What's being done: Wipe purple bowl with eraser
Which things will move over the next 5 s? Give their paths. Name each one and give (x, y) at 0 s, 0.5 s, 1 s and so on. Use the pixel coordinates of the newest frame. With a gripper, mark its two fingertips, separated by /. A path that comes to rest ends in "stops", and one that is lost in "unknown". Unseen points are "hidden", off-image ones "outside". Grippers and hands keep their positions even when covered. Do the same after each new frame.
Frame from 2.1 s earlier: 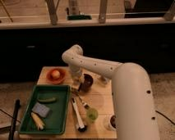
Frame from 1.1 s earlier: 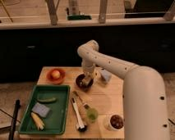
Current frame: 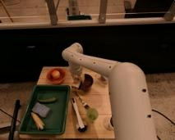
eraser: (77, 85) (78, 83) (79, 82) (81, 80) (78, 83) (80, 86) (87, 83) (84, 79) (79, 82) (83, 85) (85, 84)
robot's right gripper: (78, 82)/(77, 81) (86, 83)/(85, 82) (88, 78)/(87, 78) (83, 76)/(82, 76) (78, 79)/(77, 79) (82, 83)/(81, 82) (89, 78)/(89, 78) (86, 75)/(85, 75) (79, 79)/(78, 79) (83, 82)/(82, 82) (88, 78)/(87, 78)

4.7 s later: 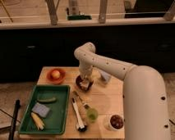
eraser: (85, 86) (84, 83) (83, 81) (82, 80) stops
robot's right gripper: (87, 81)/(86, 81) (88, 76)/(87, 76) (84, 76)/(84, 75) stops

